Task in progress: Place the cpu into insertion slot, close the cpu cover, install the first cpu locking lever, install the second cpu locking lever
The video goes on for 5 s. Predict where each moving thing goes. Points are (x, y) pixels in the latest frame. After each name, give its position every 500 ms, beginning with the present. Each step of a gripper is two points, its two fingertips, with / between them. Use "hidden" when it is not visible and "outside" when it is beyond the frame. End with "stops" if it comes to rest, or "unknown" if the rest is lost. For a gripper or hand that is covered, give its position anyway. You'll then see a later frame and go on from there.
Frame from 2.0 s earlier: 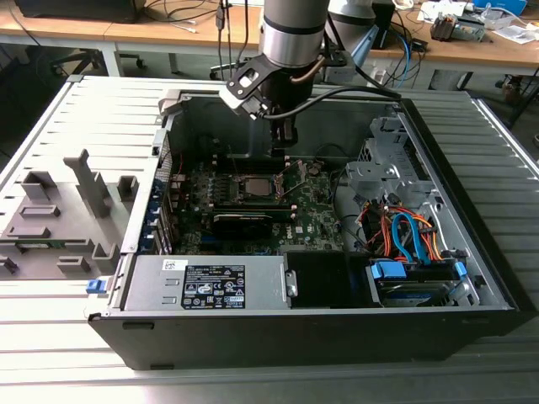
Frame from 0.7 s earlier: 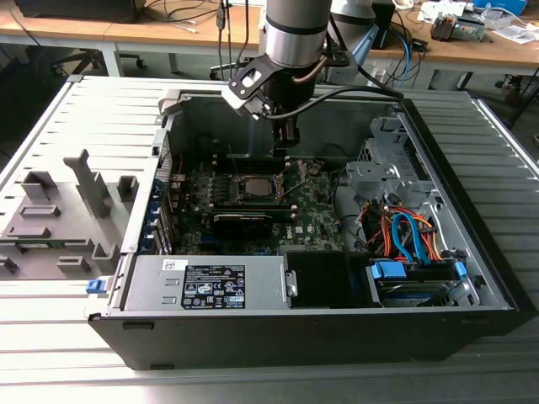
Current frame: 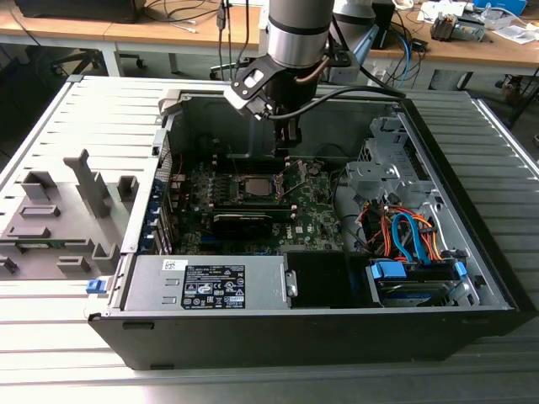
gripper: (280, 156)/(280, 156) (281, 156)/(281, 156) (283, 157)/(283, 156) (284, 157)/(284, 156) (285, 157)/(285, 157) (286, 157)/(286, 157) (287, 157)/(287, 157) stops

